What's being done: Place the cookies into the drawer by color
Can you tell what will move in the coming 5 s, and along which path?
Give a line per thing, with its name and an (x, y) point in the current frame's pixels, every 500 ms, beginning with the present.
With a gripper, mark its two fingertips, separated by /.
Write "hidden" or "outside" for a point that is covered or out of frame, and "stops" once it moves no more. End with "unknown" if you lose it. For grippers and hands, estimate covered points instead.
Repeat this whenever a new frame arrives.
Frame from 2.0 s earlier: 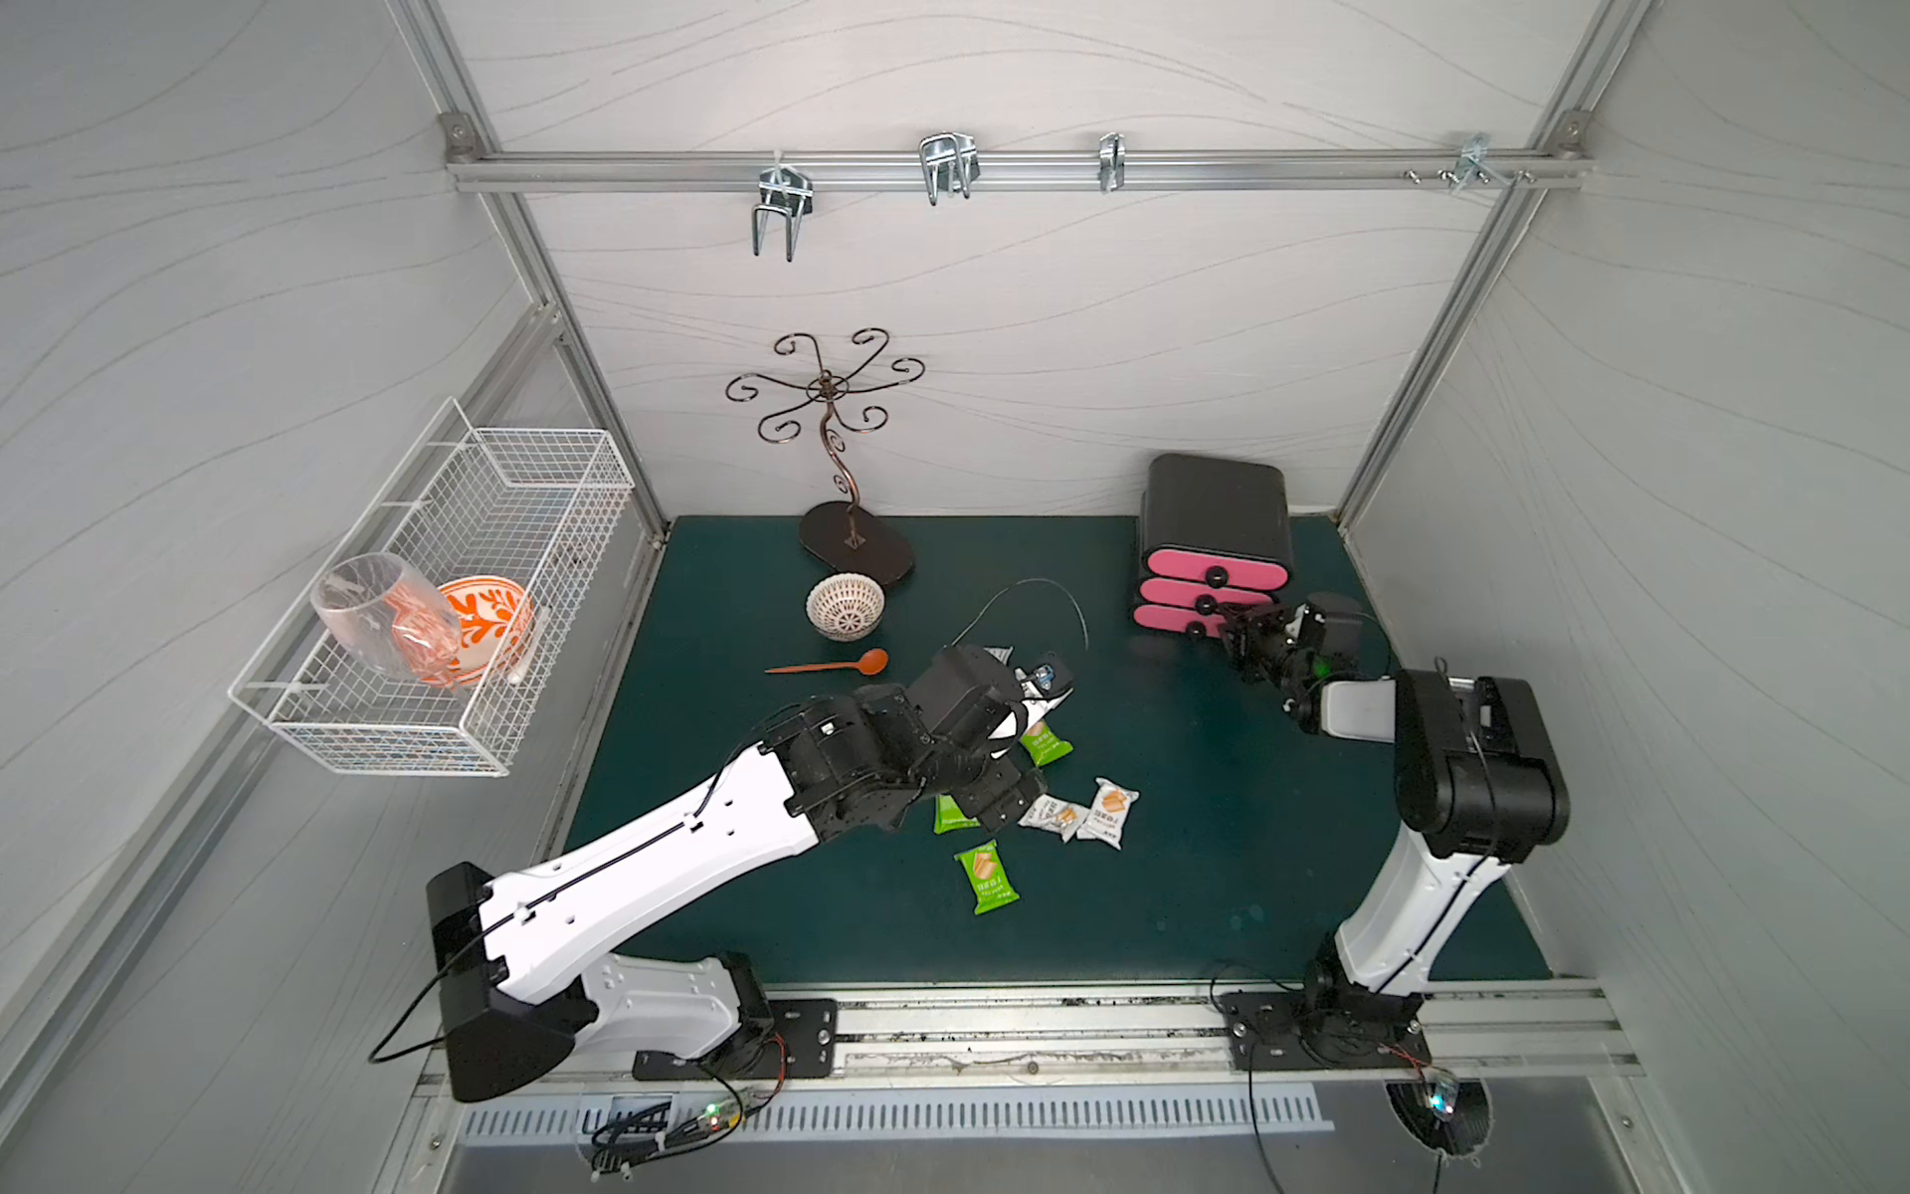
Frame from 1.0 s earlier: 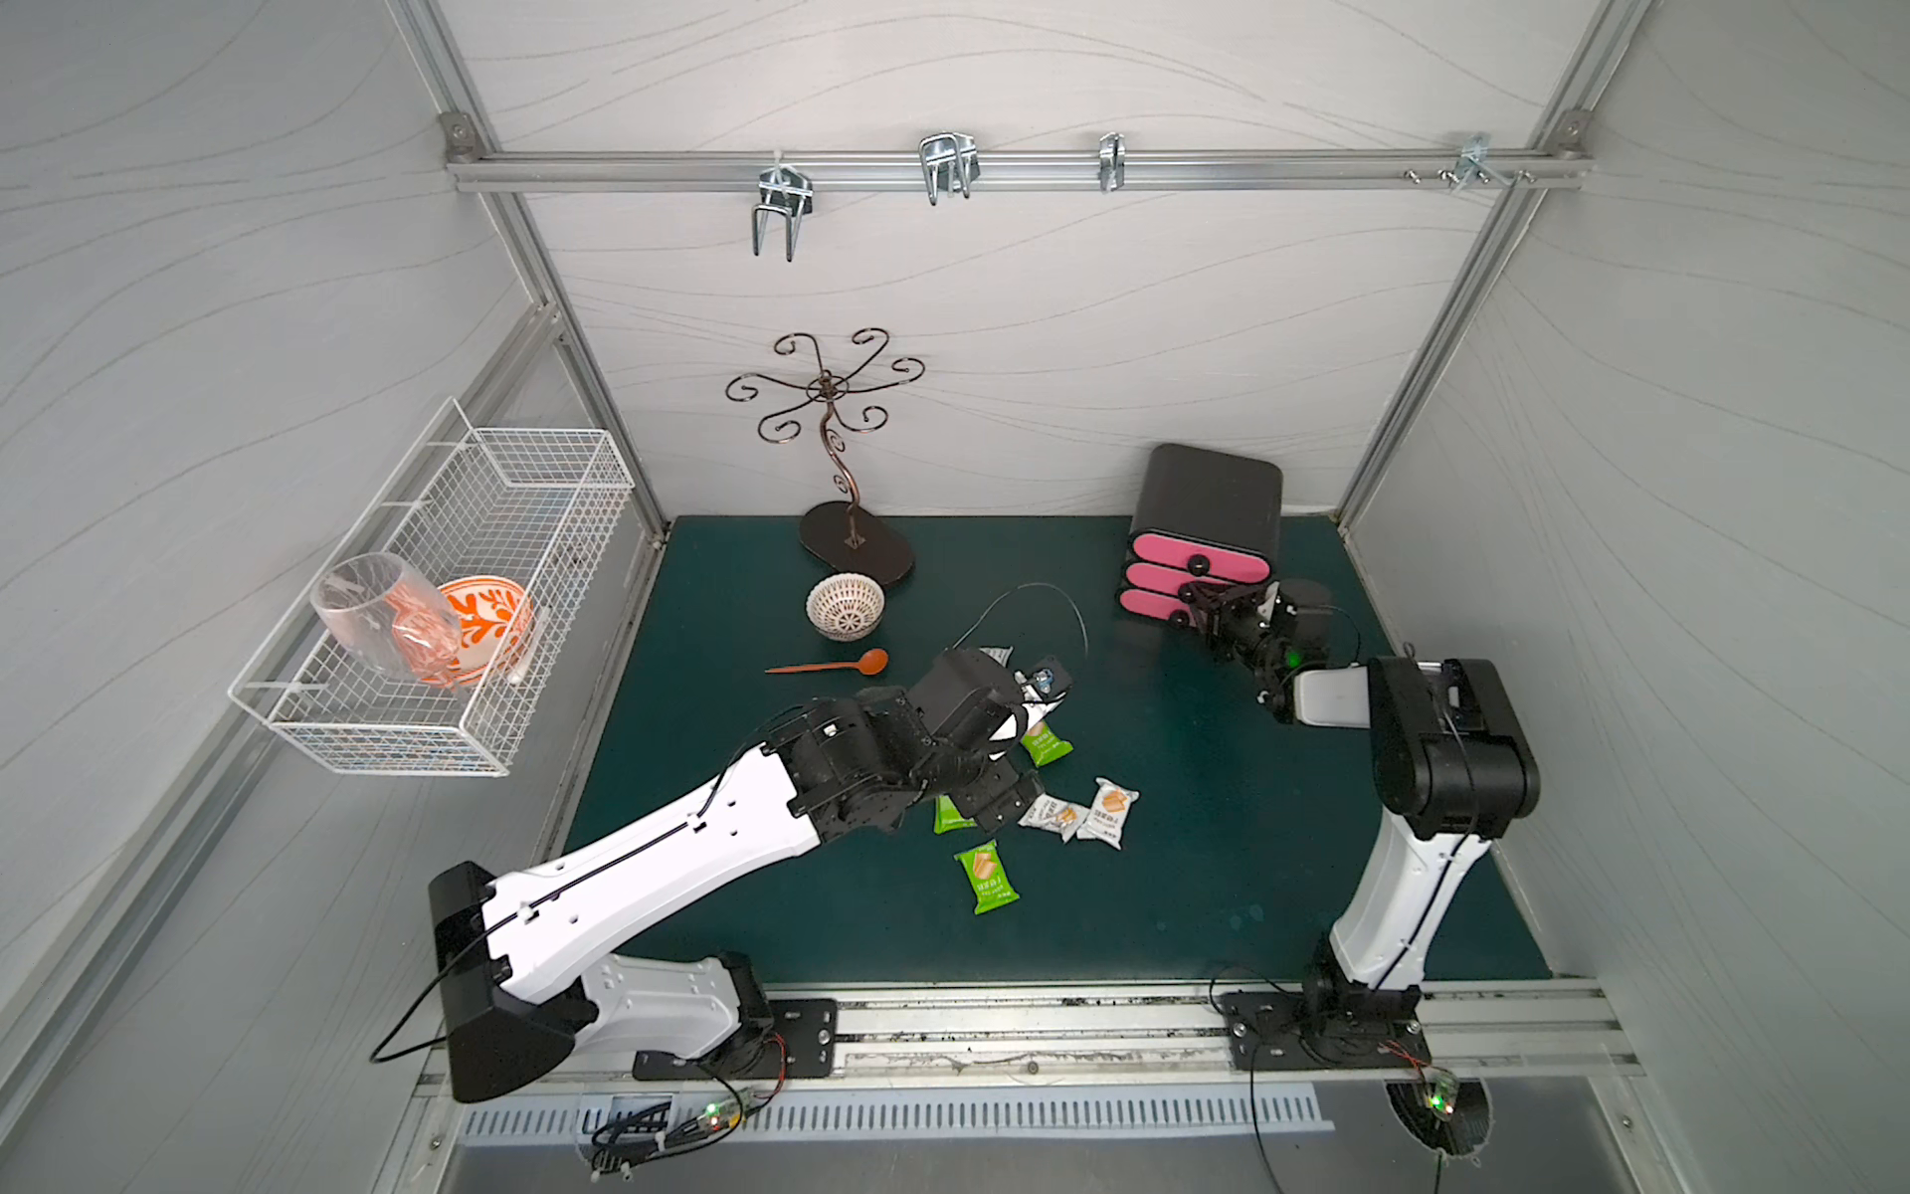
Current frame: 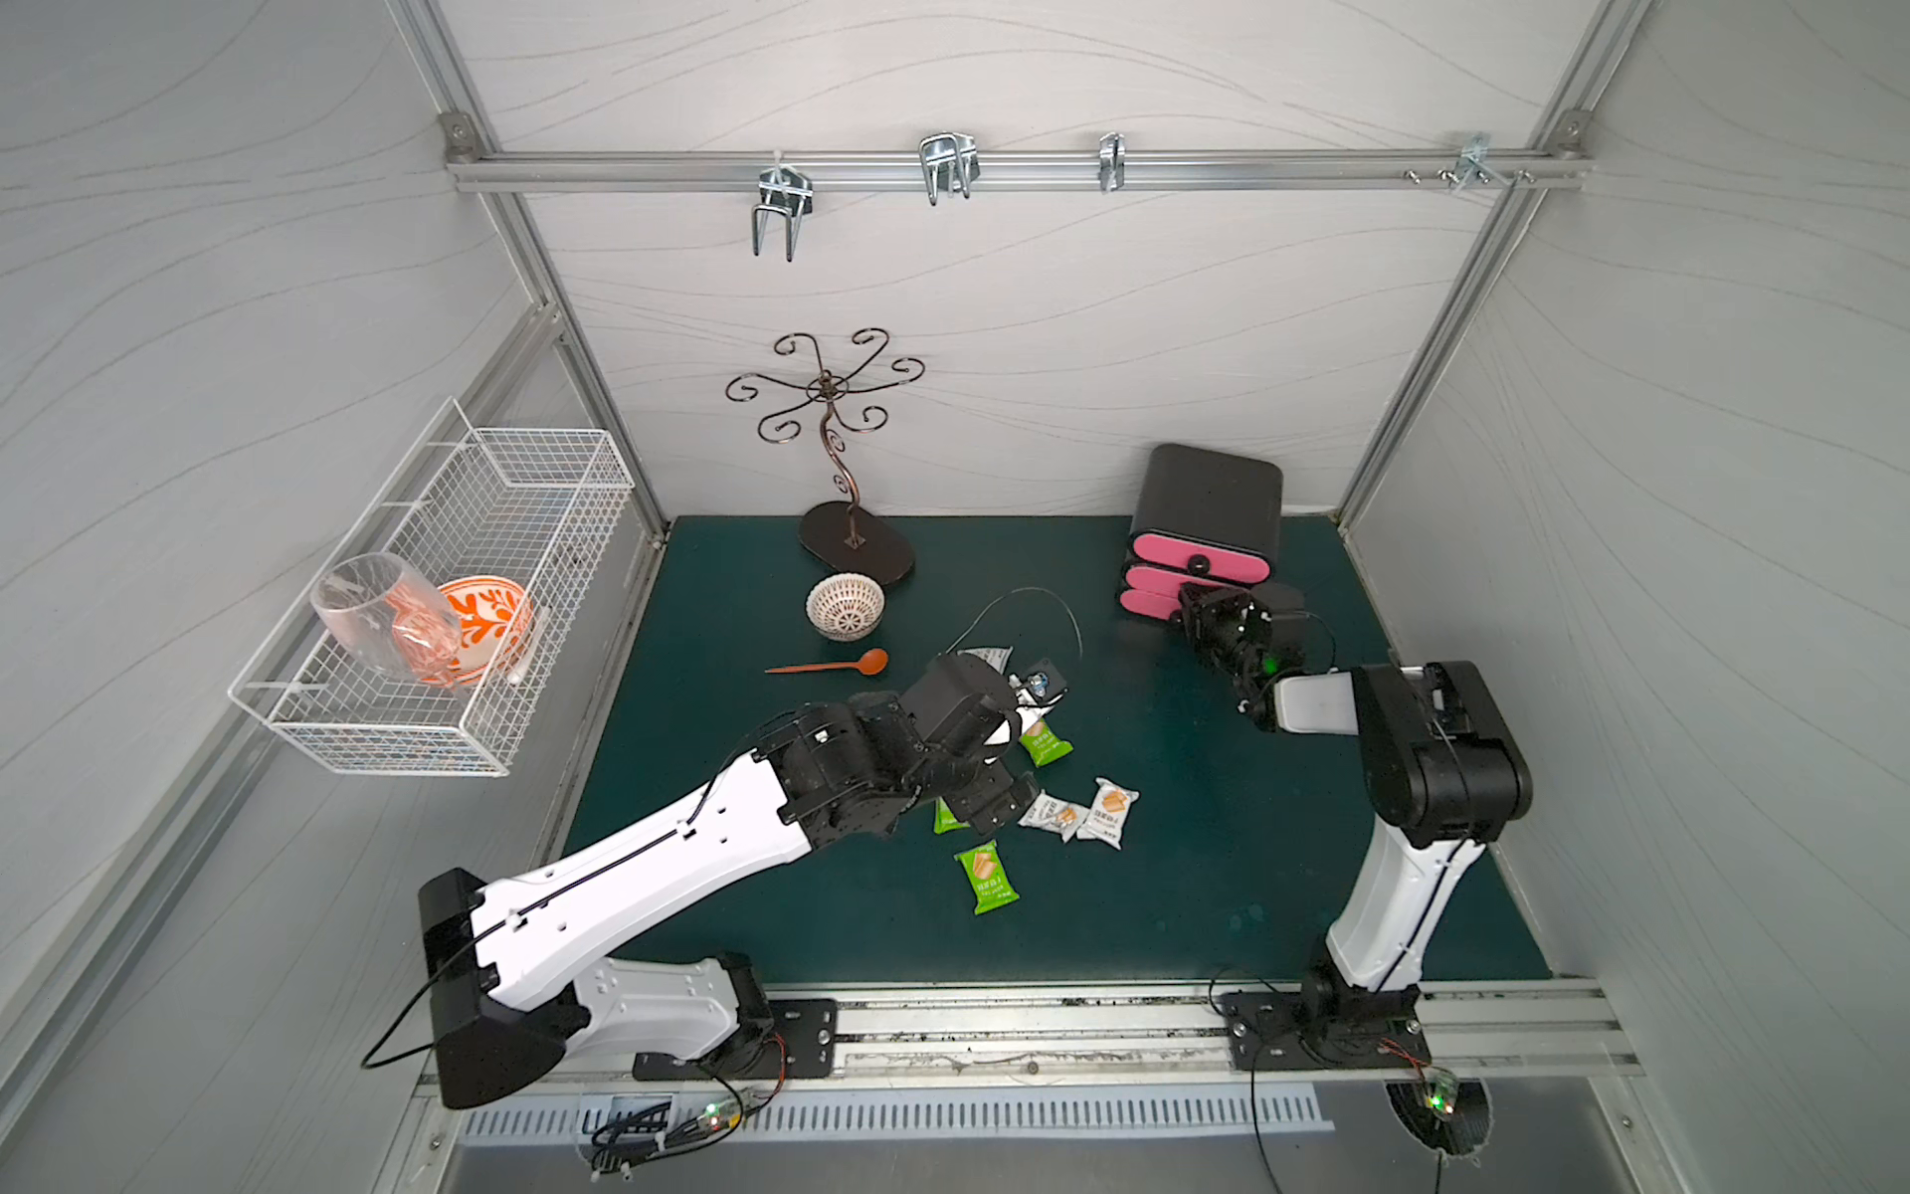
pink drawer: (1191, 585) (1188, 606) (1181, 620) stops
white cookie packet: (1107, 812) (1107, 812) (1107, 812) (1107, 812) (1109, 814) (1118, 823) (1125, 831) (1125, 835) (1149, 740) (1164, 657) (1162, 647)
right gripper: (1182, 597)/(1188, 606) (1179, 639)/(1188, 642) (1173, 659)/(1183, 667) (1171, 689)/(1188, 716) (1115, 773)/(1141, 801) (1111, 790)/(1144, 805) (1109, 805)/(1144, 810) (1117, 813)/(1136, 814) (1145, 719)/(1160, 722) (1162, 638)/(1174, 644) (1154, 614)/(1188, 639)

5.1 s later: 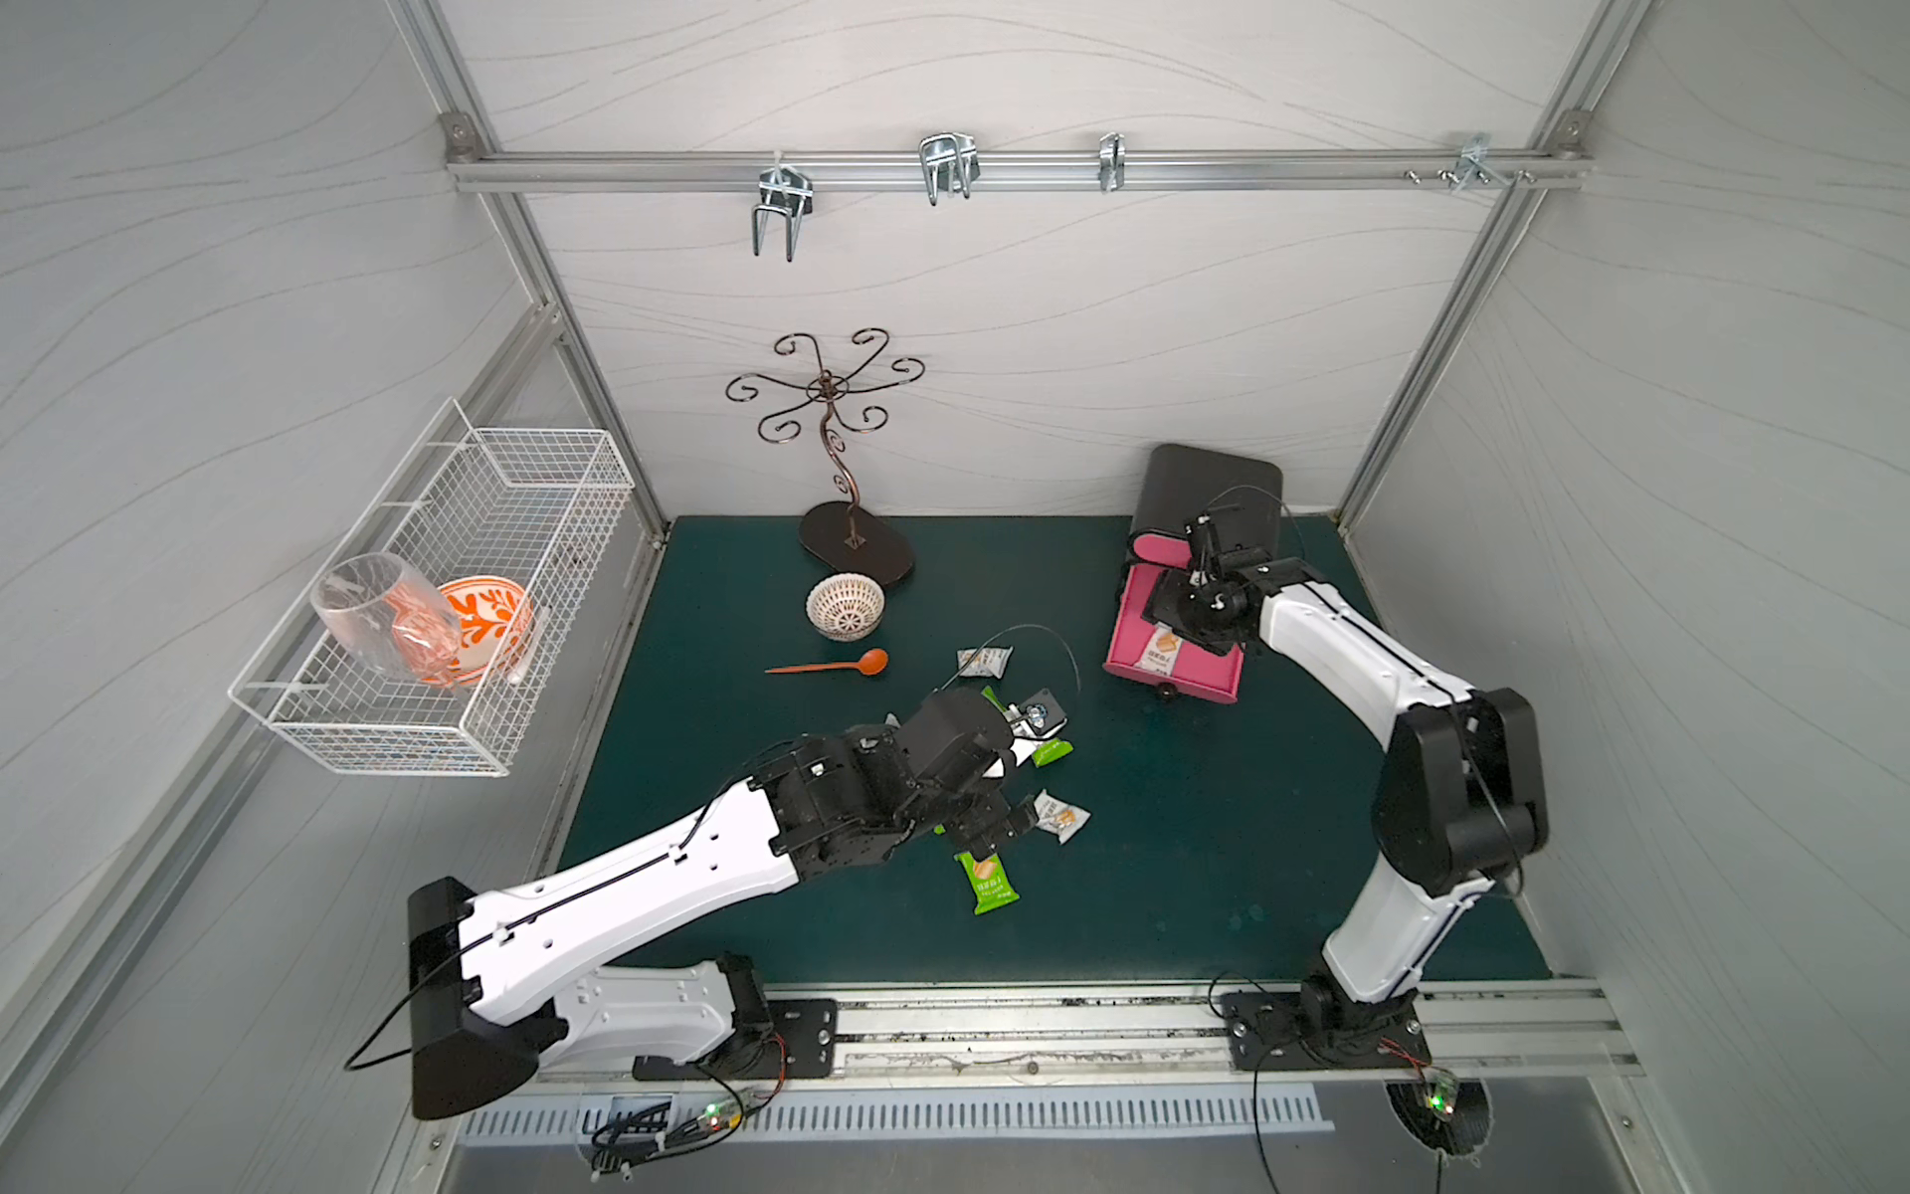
white cookie packet: (1059, 815) (1059, 815) (1059, 815) (1064, 819) (1081, 809) (1132, 731) (1186, 657) (1194, 661) stops
left gripper: (1033, 815)/(979, 857) (1034, 816)/(980, 858) (1036, 818)/(982, 860) (1036, 818)/(983, 860) (1039, 821)/(985, 863) (1042, 824)/(988, 866) (1037, 808)/(987, 850) (1016, 731)/(982, 773) (995, 654)/(977, 696) (1006, 647)/(971, 669) (1016, 662)/(965, 666)
right gripper: (1152, 612)/(1191, 642) (1094, 703)/(1128, 725) (1036, 794)/(1065, 809) (1042, 808)/(1069, 818) (1067, 802)/(1082, 803) (1123, 721)/(1138, 725) (1172, 639)/(1187, 647) (1165, 612)/(1183, 630) (1159, 585)/(1180, 612) (1139, 596)/(1163, 628) (1123, 613)/(1150, 646)

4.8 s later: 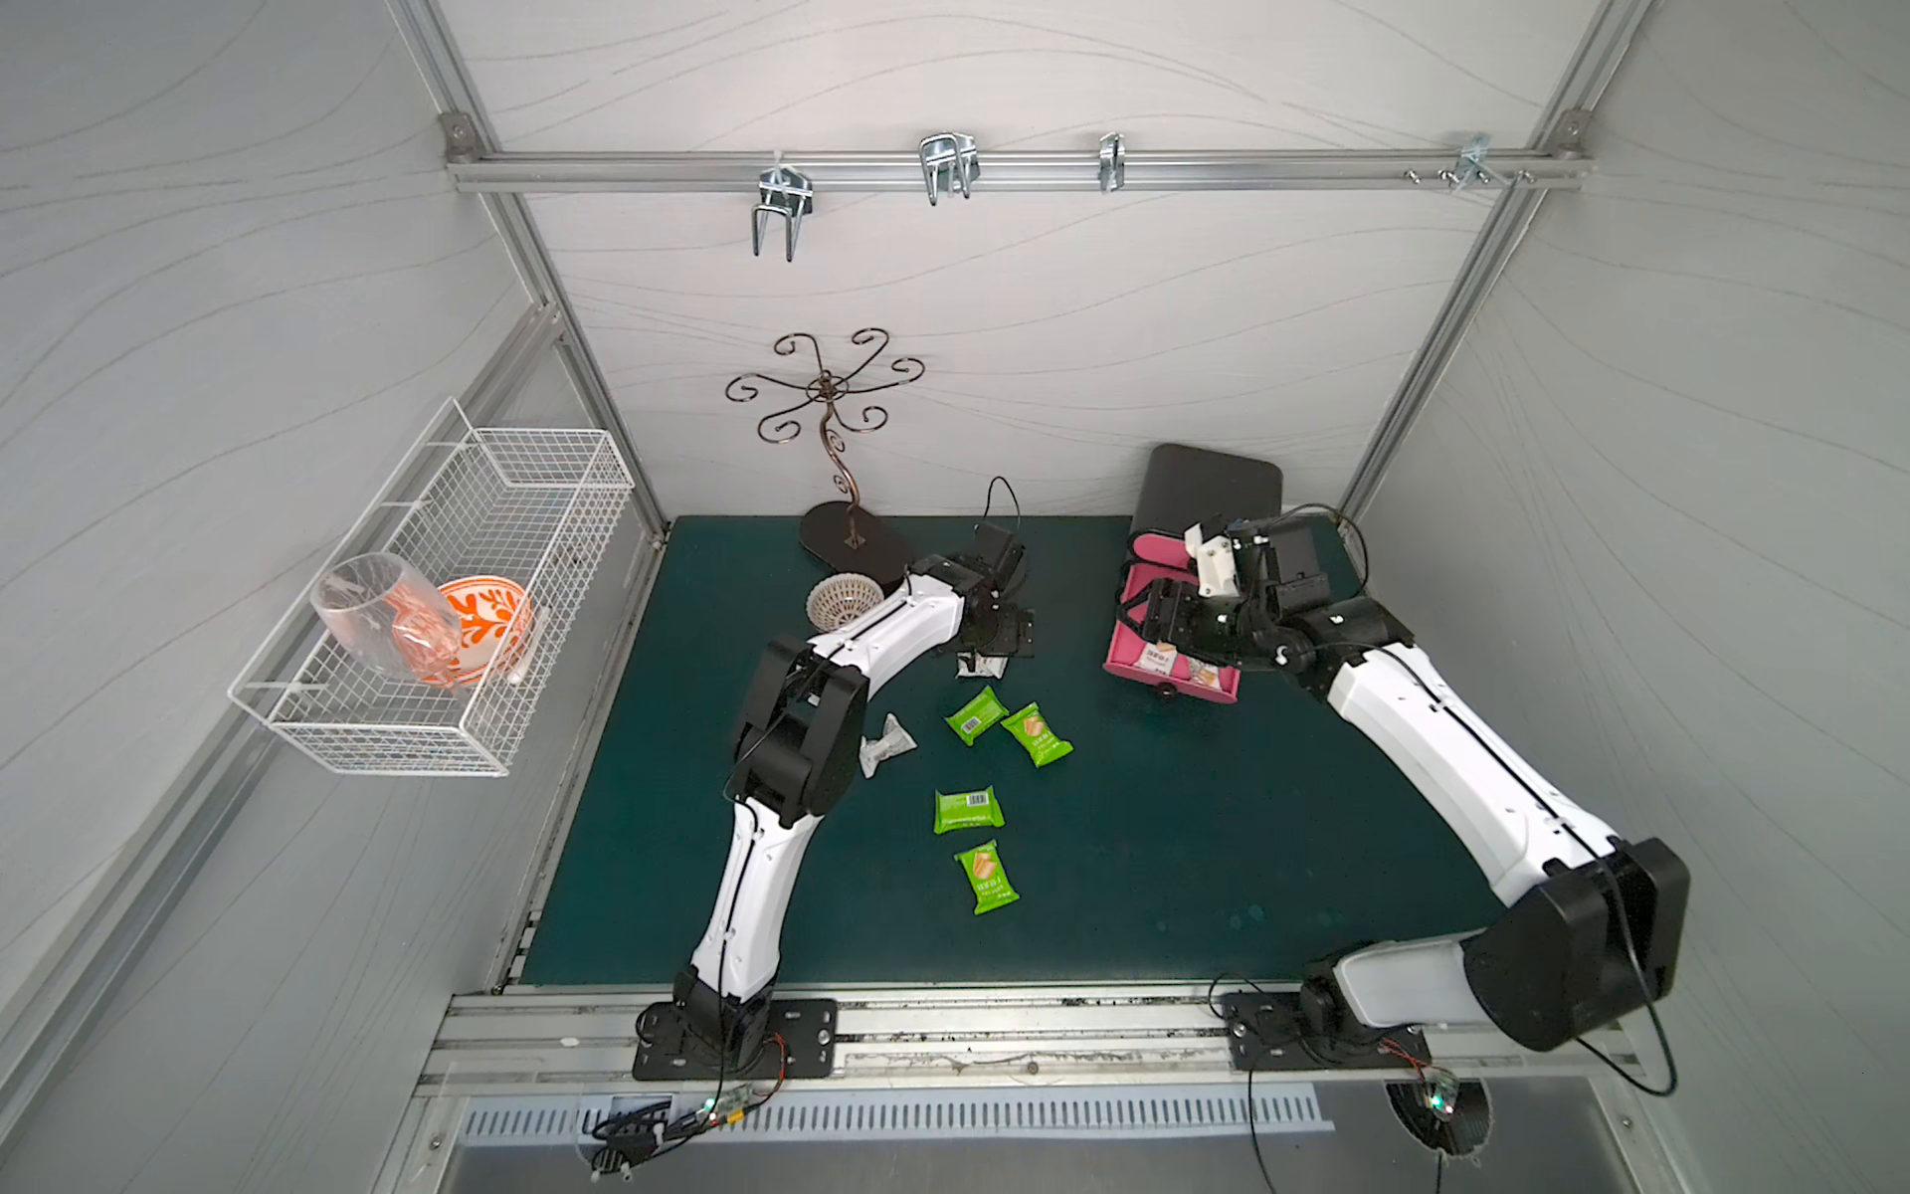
white cookie packet: (982, 663) (981, 664) (994, 664) (1037, 653) (1086, 629) (1135, 605) (1162, 596) (1157, 607) stops
left gripper: (1018, 654)/(967, 660) (1005, 667)/(968, 669) (1005, 663)/(988, 666) (1044, 644)/(1030, 654) (1087, 620)/(1076, 631) (1129, 596)/(1122, 608) (1136, 572)/(1128, 589) (1088, 547)/(1077, 575) (968, 627)/(965, 666) (870, 707)/(851, 753) (873, 722)/(849, 758)

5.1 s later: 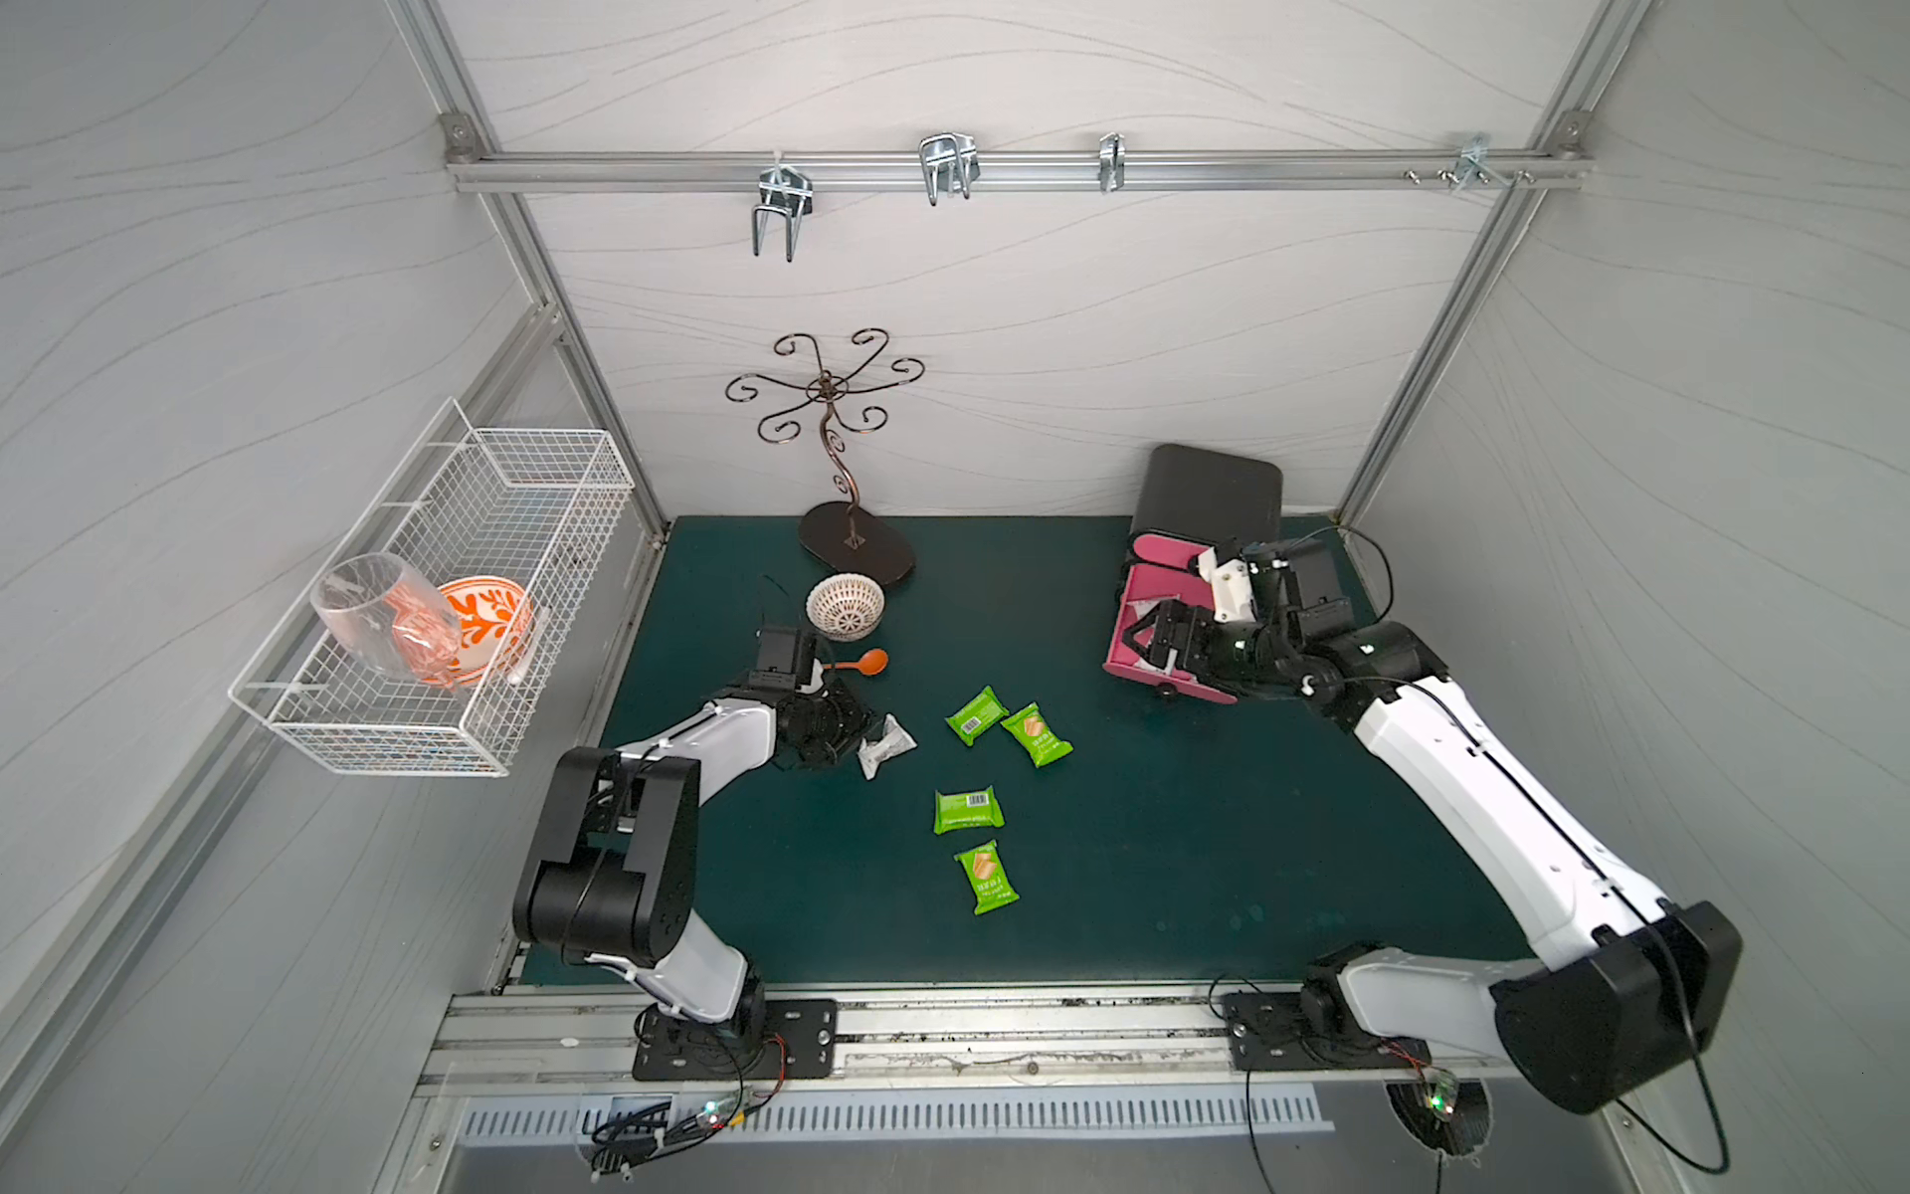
white cookie packet: (883, 746) (897, 731) (911, 716) (994, 683) (1122, 637) (1202, 616) (1209, 633) stops
left gripper: (877, 722)/(854, 755) (884, 714)/(867, 738) (890, 705)/(881, 720) (973, 671)/(967, 683) (1107, 621)/(1101, 633) (1190, 588)/(1179, 609) (1194, 579)/(1173, 624) (1133, 631)/(1110, 674) (1072, 683)/(1046, 725) (1038, 733)/(1007, 775) (1045, 782)/(1003, 824)
right gripper: (1125, 630)/(1155, 663) (1125, 629)/(1155, 661) (1125, 627)/(1155, 660) (1144, 607)/(1170, 647) (1175, 575)/(1194, 625) (1192, 554)/(1211, 611) (1188, 549)/(1218, 609) (1180, 603)/(1208, 648) (1172, 657)/(1199, 687) (1163, 690)/(1188, 710) (1152, 690)/(1173, 710)

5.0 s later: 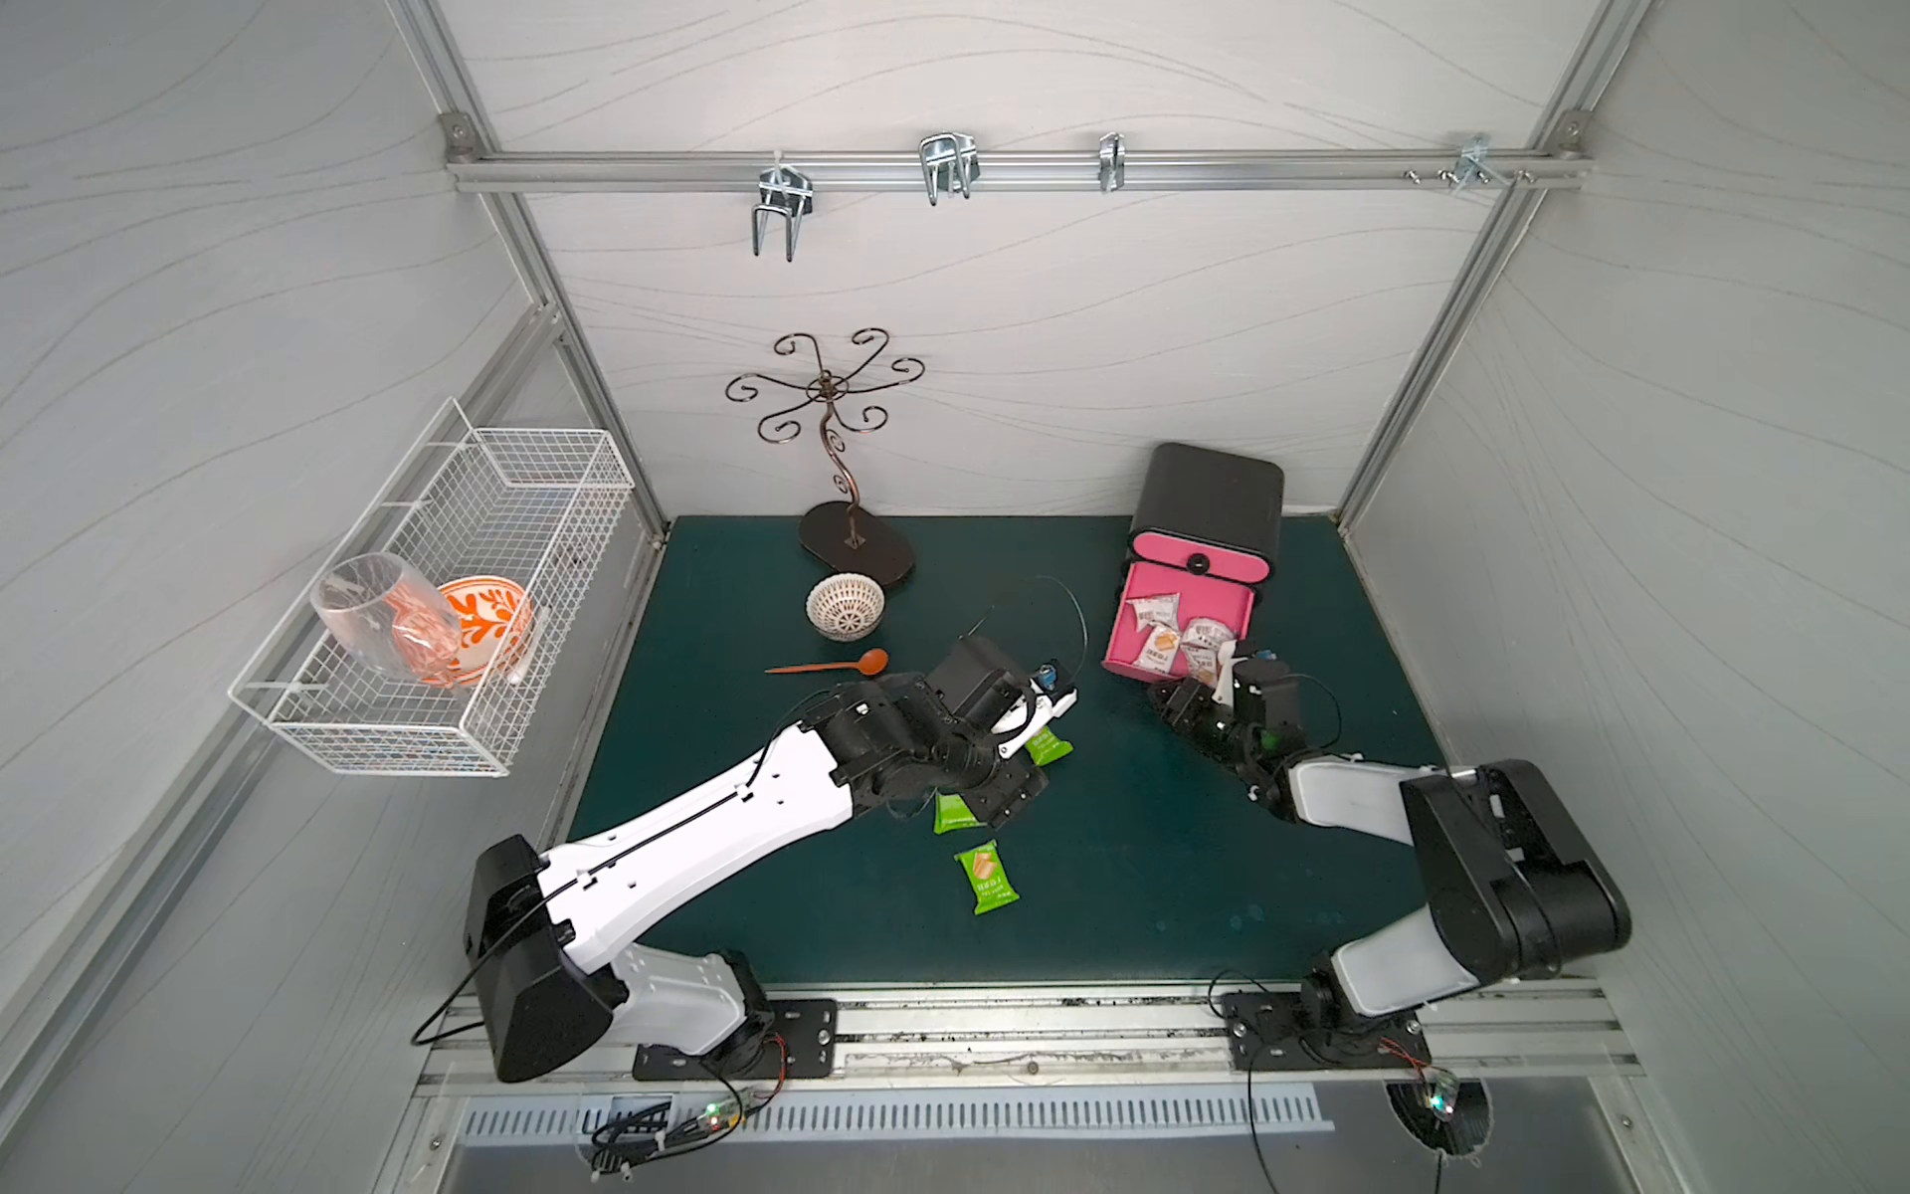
pink drawer: (1179, 630) (1179, 630) (1178, 629) (1176, 624) (1180, 609) (1185, 597) (1188, 597) stops
white cookie packet: (1161, 648) (1161, 648) (1157, 647) (1156, 637) (1162, 613) (1168, 590) (1173, 588) (1173, 588) hidden hidden hidden
white cookie packet: (1203, 666) (1200, 663) (1196, 658) (1194, 654) hidden hidden (1212, 594) (1212, 594) hidden hidden hidden
right gripper: (1152, 690)/(1173, 710) (1150, 685)/(1168, 705) (1151, 682)/(1166, 703) (1147, 669)/(1165, 690) (1151, 641)/(1169, 658) (1172, 618)/(1190, 635) (1217, 642)/(1234, 666) (1213, 635)/(1227, 658) (1204, 605)/(1213, 629) stops

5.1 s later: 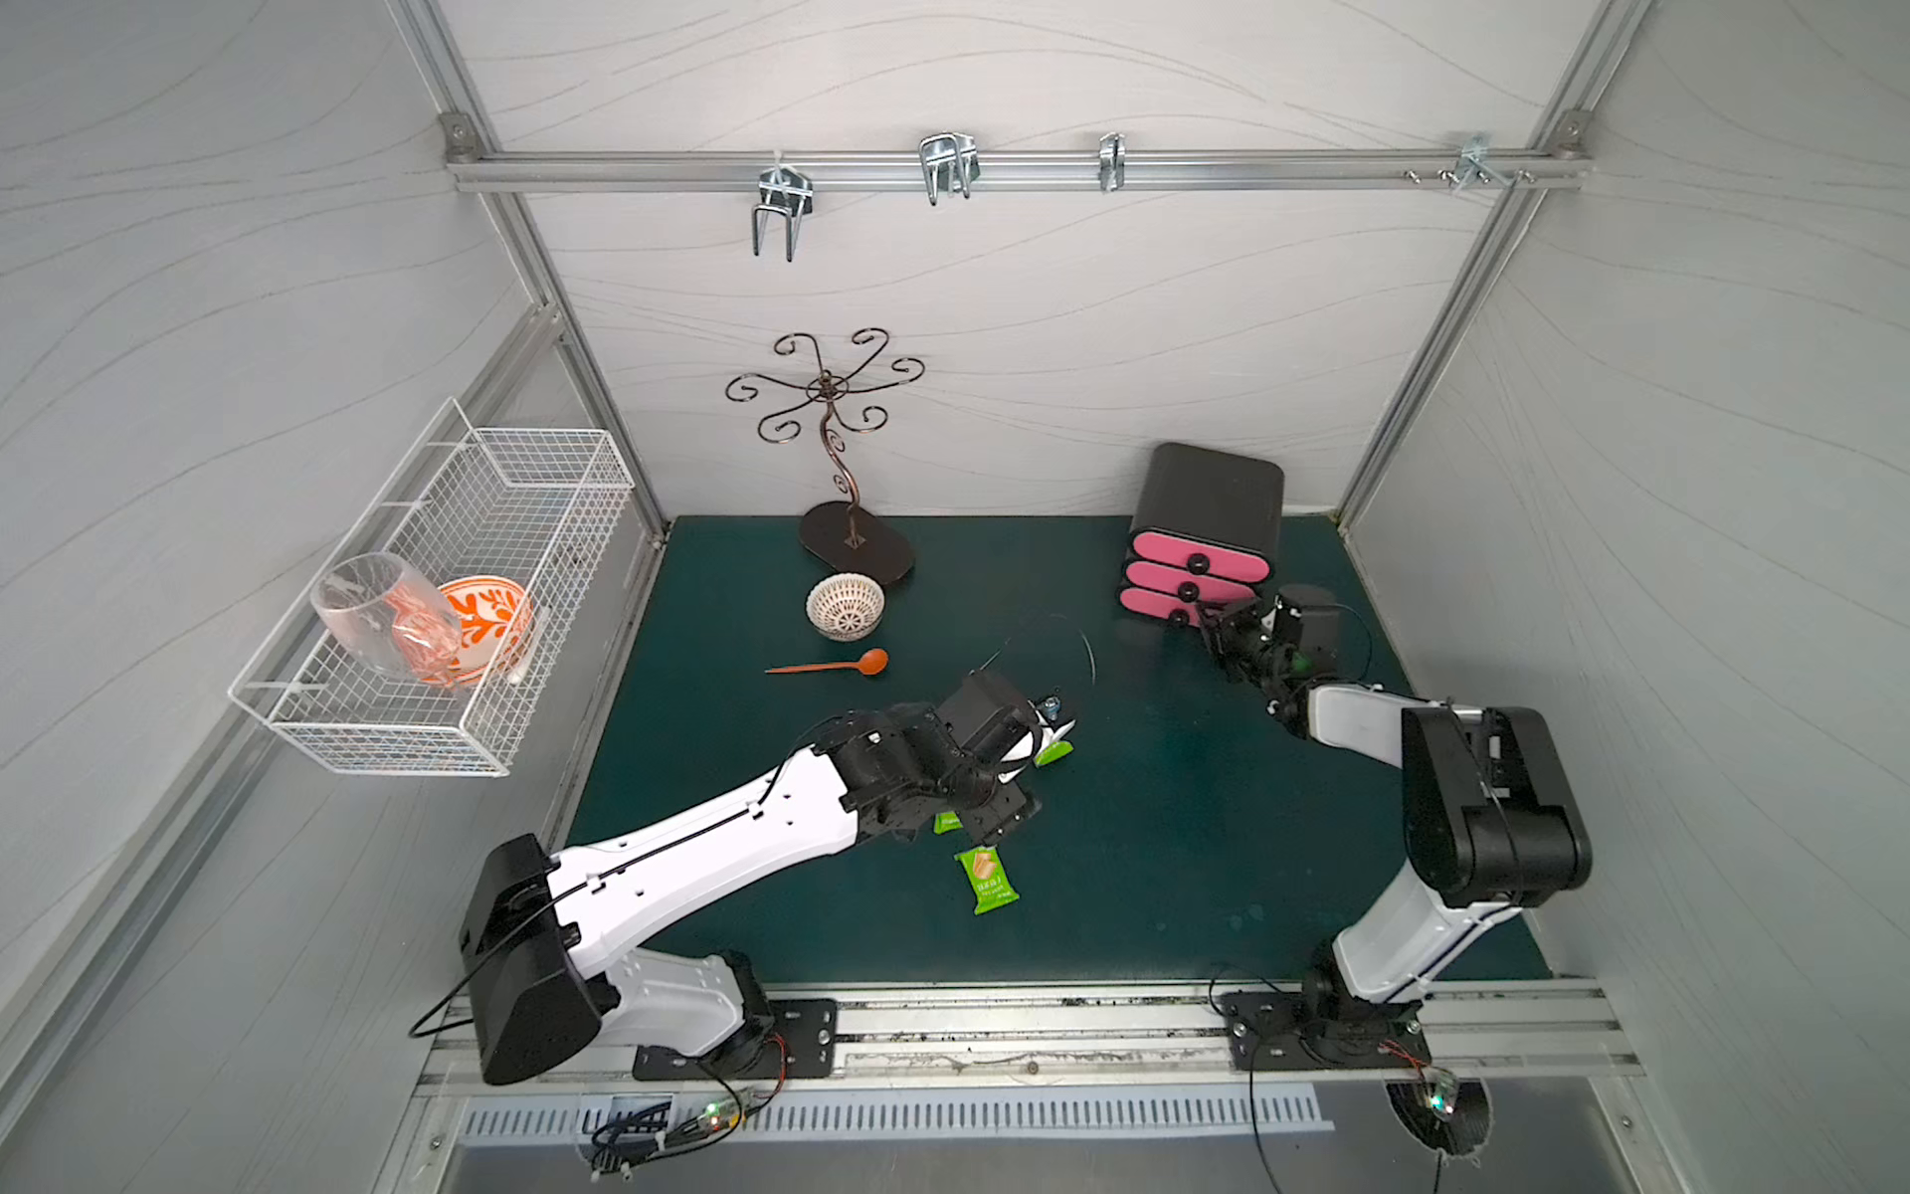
right gripper: (1200, 612)/(1215, 636) (1188, 626)/(1203, 649) (1173, 618)/(1188, 639) (1173, 616)/(1182, 628) (1177, 628)/(1188, 644) (1182, 645)/(1195, 666) (1187, 655)/(1202, 681) (1191, 652)/(1206, 679) (1187, 638)/(1202, 663) (1179, 624)/(1192, 643) (1173, 618)/(1185, 633)

